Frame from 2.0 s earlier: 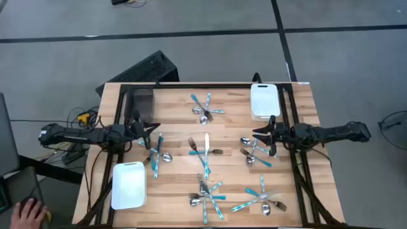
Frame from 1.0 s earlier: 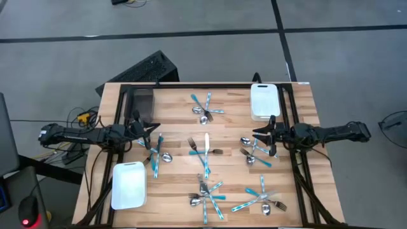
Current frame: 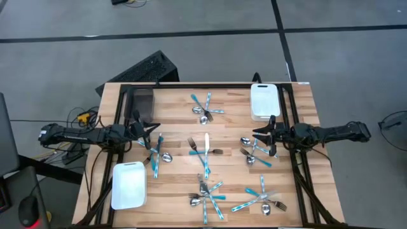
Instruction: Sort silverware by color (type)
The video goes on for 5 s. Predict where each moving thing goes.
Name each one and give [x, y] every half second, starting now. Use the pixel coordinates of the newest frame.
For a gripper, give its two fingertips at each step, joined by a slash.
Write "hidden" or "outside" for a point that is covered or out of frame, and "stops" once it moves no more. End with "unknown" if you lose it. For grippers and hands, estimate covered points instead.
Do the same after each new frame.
spoon with blue patterned handle: [259, 148] [259, 148] [259, 148] [259, 148] [259, 148] [259, 148] [259, 147] [257, 125] [259, 100] [262, 96] [261, 101]
robot's left gripper: [160, 124]/[160, 124] [162, 126]/[162, 126] [158, 118]/[158, 118] [166, 124]/[167, 128] [170, 120]/[172, 124] [170, 122]/[173, 126] [168, 117]/[171, 121] [167, 116]/[170, 119] stops
robot's right gripper: [252, 135]/[252, 131] [254, 126]/[255, 121] [257, 112]/[260, 107] [253, 126]/[257, 121] [261, 150]/[265, 144] [259, 149]/[263, 143] [261, 150]/[261, 149] [253, 128]/[254, 127] [261, 95]/[263, 94] [265, 95]/[266, 95] [262, 101]/[265, 99]

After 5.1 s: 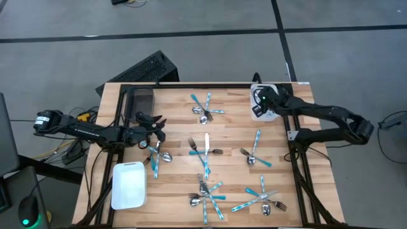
robot's left gripper: [163, 116]/[166, 119] [168, 123]/[171, 127] [162, 127]/[165, 130] [175, 122]/[178, 126] [171, 115]/[174, 118] [169, 112]/[172, 115] [168, 119]/[171, 122] [169, 127]/[172, 130] [170, 126]/[173, 129] stops
robot's right gripper: [262, 101]/[267, 98] [248, 108]/[253, 103] [239, 136]/[243, 130] [228, 115]/[232, 110] [210, 107]/[214, 103] [203, 101]/[207, 98] [208, 110]/[211, 106] [218, 112]/[221, 108] [210, 108]/[212, 104] [211, 115]/[213, 112] [212, 115]/[213, 114]

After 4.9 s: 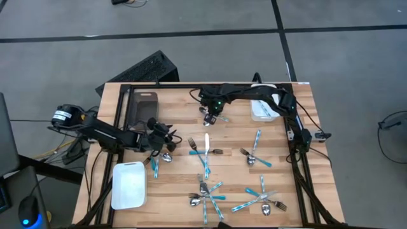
fork with teal handle: [207, 105] [198, 107] [193, 126] [200, 133] [191, 130] [174, 122] [155, 113] [148, 111] stops
robot's left gripper: [173, 126]/[176, 130] [179, 123]/[182, 127] [199, 131]/[200, 137] [203, 135]/[203, 136] [201, 133]/[201, 133] [147, 102]/[147, 102] [142, 106]/[142, 106] [140, 106]/[143, 108] [162, 108]/[166, 113] [173, 122]/[175, 128] [181, 129]/[183, 135]
robot's right gripper: [212, 115]/[212, 115] [205, 120]/[205, 120] [198, 140]/[198, 140] [204, 143]/[204, 143] [203, 146]/[205, 139] [207, 147]/[210, 140] [209, 150]/[212, 143] [224, 148]/[226, 142] [230, 150]/[232, 147] [246, 153]/[247, 152] [261, 161]/[264, 156]

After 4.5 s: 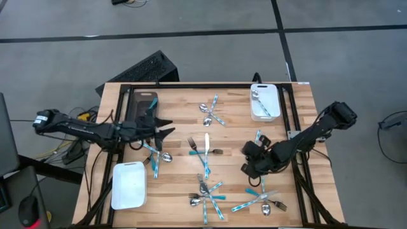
fork with teal handle: [256, 158] [256, 158] [256, 158] [256, 158] [255, 160] [256, 160] [253, 160] [241, 159] [231, 149] [223, 125] [212, 120]
robot's left gripper: [173, 122]/[175, 128] [181, 129]/[183, 135] [186, 129]/[189, 135] [185, 128]/[188, 134] [184, 128]/[187, 134] [184, 129]/[187, 135] [182, 129]/[185, 134] [171, 127]/[174, 133] [177, 128]/[181, 134] [192, 114]/[194, 120] [206, 122]/[207, 128]
robot's right gripper: [246, 153]/[247, 152] [261, 161]/[264, 156] [260, 160]/[263, 154] [256, 158]/[259, 152] [256, 160]/[259, 154] [255, 159]/[256, 154] [256, 160]/[256, 159] [250, 162]/[250, 161] [216, 139]/[216, 139] [216, 119]/[216, 118] [212, 132]/[212, 131]

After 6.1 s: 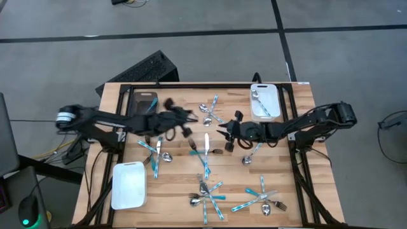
fork with teal handle: [186, 118] [163, 115] [149, 113] stops
robot's left gripper: [191, 110]/[191, 110] [148, 101]/[148, 101] [147, 107]/[148, 108] [142, 95]/[147, 99] [185, 109]/[187, 116] [188, 136]/[188, 143] [187, 142]/[187, 149] [188, 145]/[189, 151] [181, 145]/[183, 151] stops
robot's right gripper: [217, 131]/[219, 126] [216, 132]/[218, 126] [218, 134]/[220, 128] [225, 138]/[228, 132] [238, 152]/[241, 147] [230, 174]/[233, 171] [233, 192]/[237, 188] [215, 171]/[219, 167] [205, 159]/[208, 155] [204, 161]/[208, 158] [211, 159]/[214, 157]

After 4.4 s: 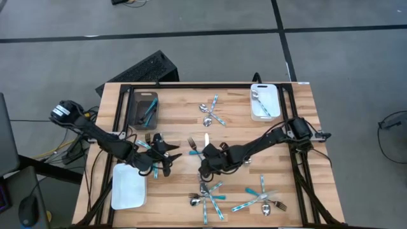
knife with blue patterned handle: [207, 156] [210, 153] [209, 155] [197, 150] [188, 146] [184, 145] [168, 142] [143, 154] [127, 174] [125, 182] [129, 186]
robot's left gripper: [179, 147]/[182, 153] [178, 146]/[180, 152] [178, 146]/[180, 152] [181, 145]/[183, 152] [182, 141]/[184, 148] [184, 144]/[184, 144] [171, 141]/[171, 141] [149, 158]/[149, 158] [132, 171]/[132, 171] [127, 173]/[127, 173] [130, 156]/[134, 162]
robot's right gripper: [204, 161]/[208, 157] [209, 159]/[213, 156] [212, 160]/[213, 159] [194, 153]/[194, 152] [192, 150]/[192, 148] [192, 153]/[194, 150] [194, 161]/[198, 153] [198, 163]/[201, 155] [207, 151]/[211, 147] [218, 154]/[221, 149] [250, 158]/[253, 154]

